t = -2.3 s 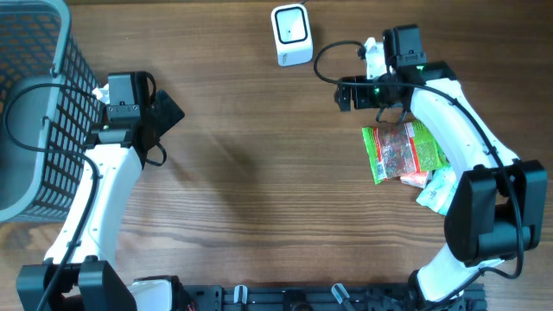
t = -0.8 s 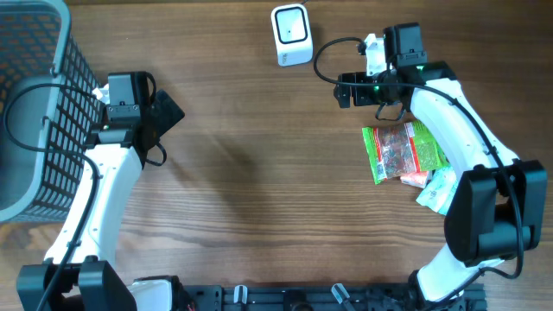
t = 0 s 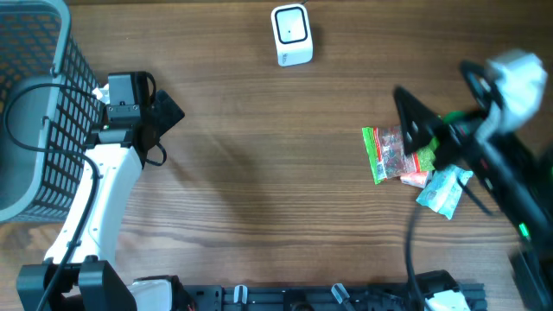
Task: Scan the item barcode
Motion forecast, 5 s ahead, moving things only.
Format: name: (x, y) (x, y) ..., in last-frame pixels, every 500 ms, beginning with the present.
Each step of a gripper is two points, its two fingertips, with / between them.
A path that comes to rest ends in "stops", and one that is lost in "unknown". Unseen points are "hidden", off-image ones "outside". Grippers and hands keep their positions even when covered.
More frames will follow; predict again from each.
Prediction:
robot's left gripper: (135, 134)/(169, 107) (135, 134)/(169, 107) (135, 134)/(169, 107) (135, 134)/(169, 107) (135, 134)/(169, 107) (135, 134)/(169, 107) (135, 134)/(169, 107) (135, 134)/(169, 107) (135, 134)/(169, 107) (109, 119)/(146, 88) (64, 150)/(104, 121)
robot's right gripper: (399, 92)/(461, 66) (426, 181)/(493, 158) (421, 170)/(489, 151) (388, 160)/(440, 146) (380, 166)/(427, 155) (393, 161)/(441, 156) stops

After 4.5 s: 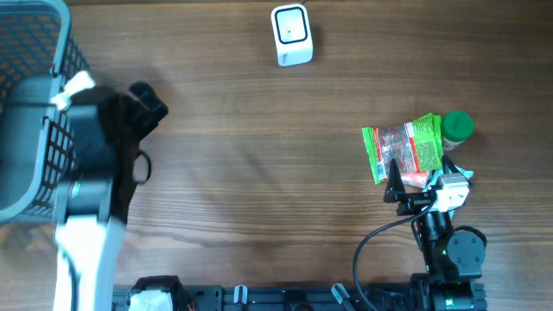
robot's left gripper: (109, 119)/(146, 88) (64, 150)/(104, 121) (89, 211)/(127, 184) (91, 188)/(126, 168) (102, 154)/(140, 152) (127, 158)/(161, 151) (144, 169)/(181, 161) (146, 164)/(192, 165) (141, 166)/(187, 164) stops

